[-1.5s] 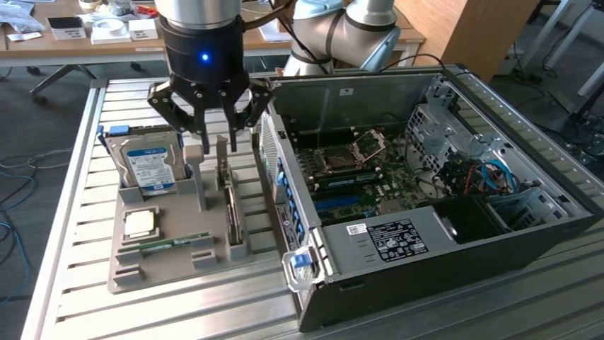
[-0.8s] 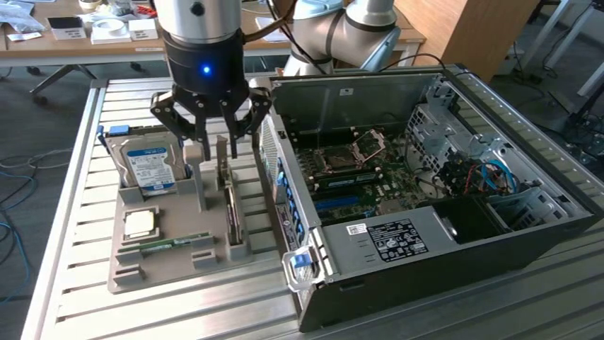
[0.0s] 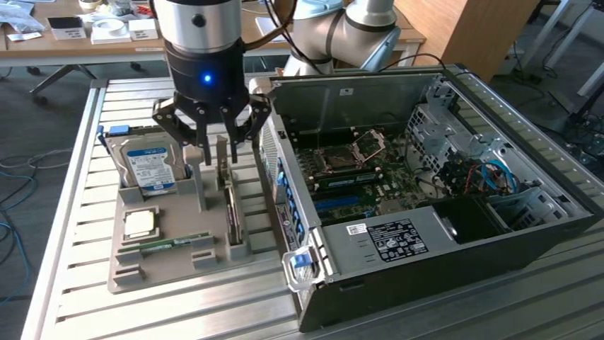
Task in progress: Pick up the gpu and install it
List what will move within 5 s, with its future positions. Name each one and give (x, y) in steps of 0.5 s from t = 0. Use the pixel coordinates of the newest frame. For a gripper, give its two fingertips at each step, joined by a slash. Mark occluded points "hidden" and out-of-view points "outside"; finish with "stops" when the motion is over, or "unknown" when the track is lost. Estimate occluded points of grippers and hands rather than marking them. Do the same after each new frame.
gripper: (234, 159)/(210, 161) (234, 163)/(211, 165) (235, 167)/(212, 169) (235, 170)/(212, 173) (235, 174)/(213, 177) (236, 175)/(213, 178) (236, 176)/(213, 179) (236, 176)/(213, 179) (236, 178)/(214, 181) stops

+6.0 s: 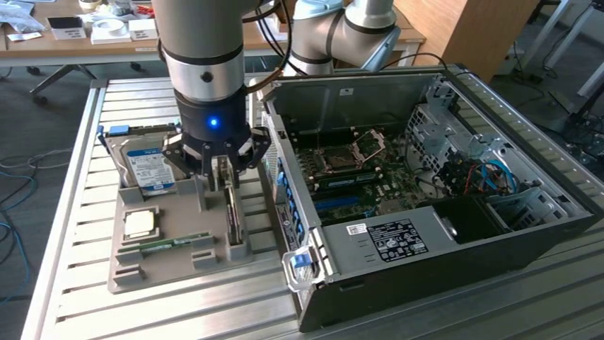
gripper: (236, 184)/(215, 187) (236, 184)/(215, 187) (237, 186)/(215, 188) (238, 188)/(216, 190) (238, 190)/(217, 192) (238, 191)/(217, 194) (238, 191)/(217, 194) (238, 193)/(217, 196) stops

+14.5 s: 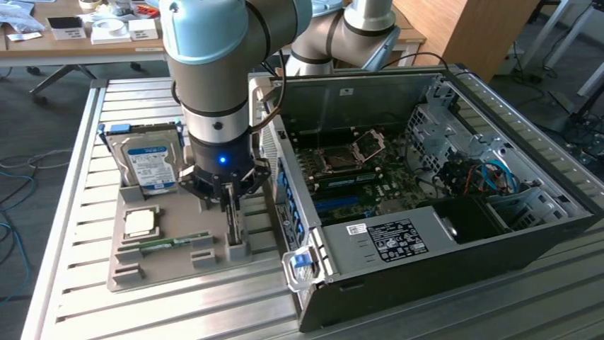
graphics card with metal bracket: (230, 204) (230, 204) (230, 204) (230, 204) (230, 204) (230, 201) (229, 196) (229, 190) (228, 184) (227, 176) (227, 169)
gripper: (237, 206)/(226, 207) (237, 206)/(226, 207) (237, 206)/(226, 207) (237, 205)/(226, 207) (237, 205)/(226, 207) (236, 203)/(226, 205) (236, 198)/(225, 199) (235, 190)/(224, 191) (235, 183)/(223, 185) (234, 176)/(222, 178) (233, 168)/(221, 169)

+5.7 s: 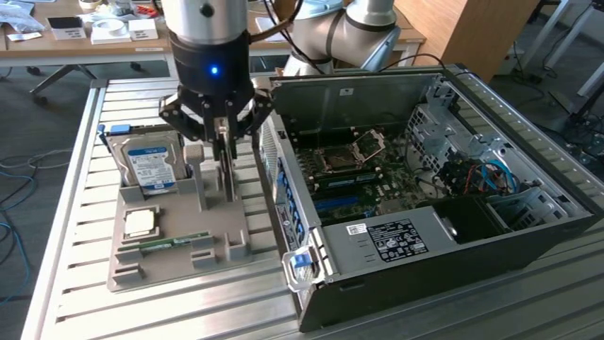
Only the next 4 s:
graphics card with metal bracket: (226, 159) (225, 150) (224, 141) (223, 133) (223, 127) (223, 123) (223, 123) (226, 122) (228, 122)
gripper: (232, 155)/(220, 157) (231, 147)/(218, 148) (230, 138)/(217, 139) (229, 128)/(216, 129) (229, 121)/(215, 122) (229, 120)/(215, 121) (229, 120)/(215, 121) (231, 120)/(217, 121) (237, 119)/(223, 120)

